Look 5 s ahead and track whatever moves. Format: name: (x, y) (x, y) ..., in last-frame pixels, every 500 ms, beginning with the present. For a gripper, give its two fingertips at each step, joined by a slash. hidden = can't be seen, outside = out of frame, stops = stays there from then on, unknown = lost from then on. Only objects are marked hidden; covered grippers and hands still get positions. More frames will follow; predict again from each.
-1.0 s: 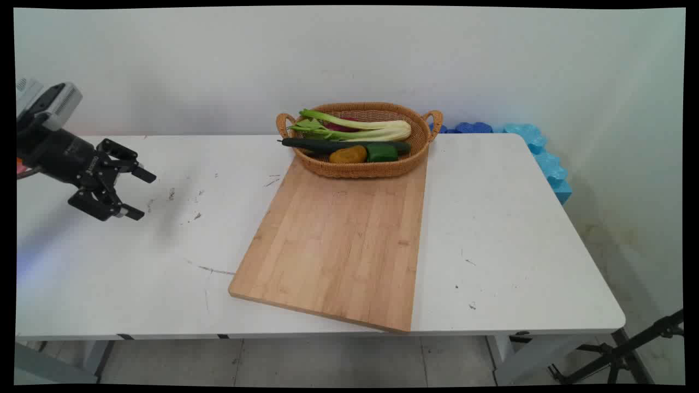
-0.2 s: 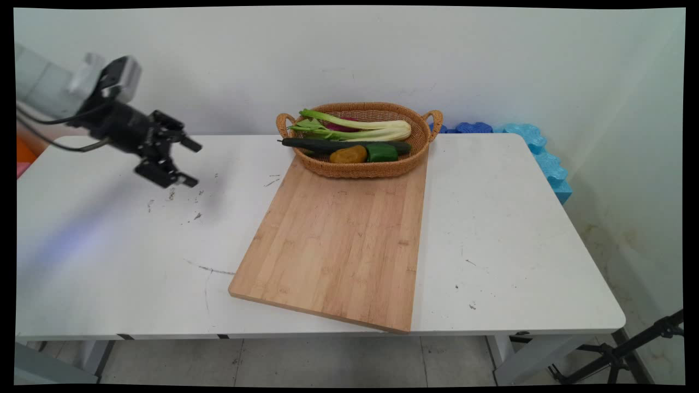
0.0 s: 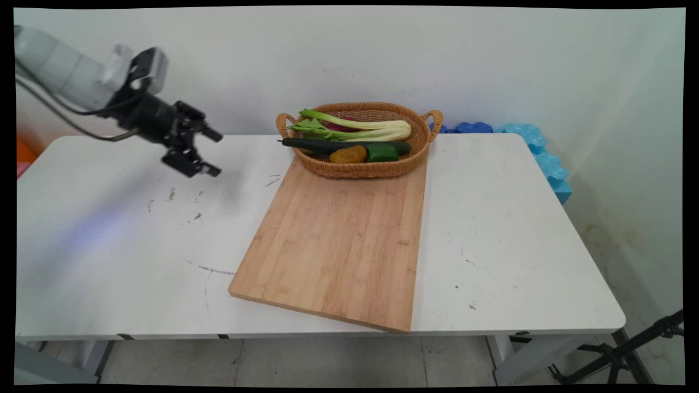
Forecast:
long dark green cucumber: (345, 146) (345, 146) (345, 146) (345, 146) (345, 146) (346, 145) (348, 141) (347, 134) (341, 126) (331, 139) (317, 175)
black robot gripper: (218, 172)/(221, 139) (269, 154)/(268, 120) (297, 148)/(298, 114) (312, 150)/(314, 114) (315, 154)/(320, 119) (316, 153)/(324, 130) (319, 150)/(324, 132) (318, 142)/(322, 125) (309, 135)/(313, 118) (294, 147)/(297, 130) (278, 182)/(282, 165)

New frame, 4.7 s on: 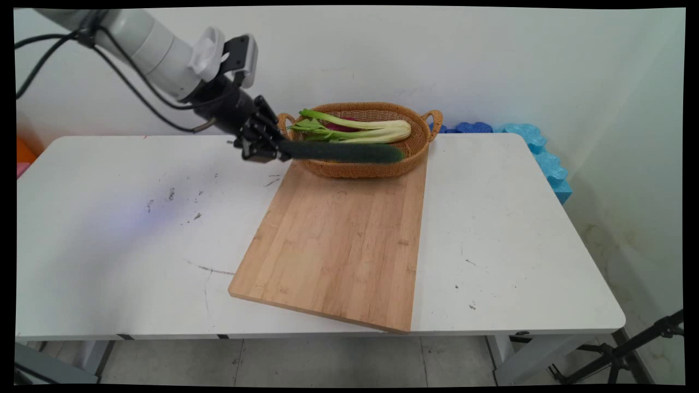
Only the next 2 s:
long dark green cucumber: (324, 152) (311, 195) (311, 228) (314, 251) (316, 260)
black robot gripper: (285, 158)/(288, 142) (272, 202)/(276, 185) (273, 237)/(276, 219) (277, 261)/(281, 243) (276, 276)/(281, 252)

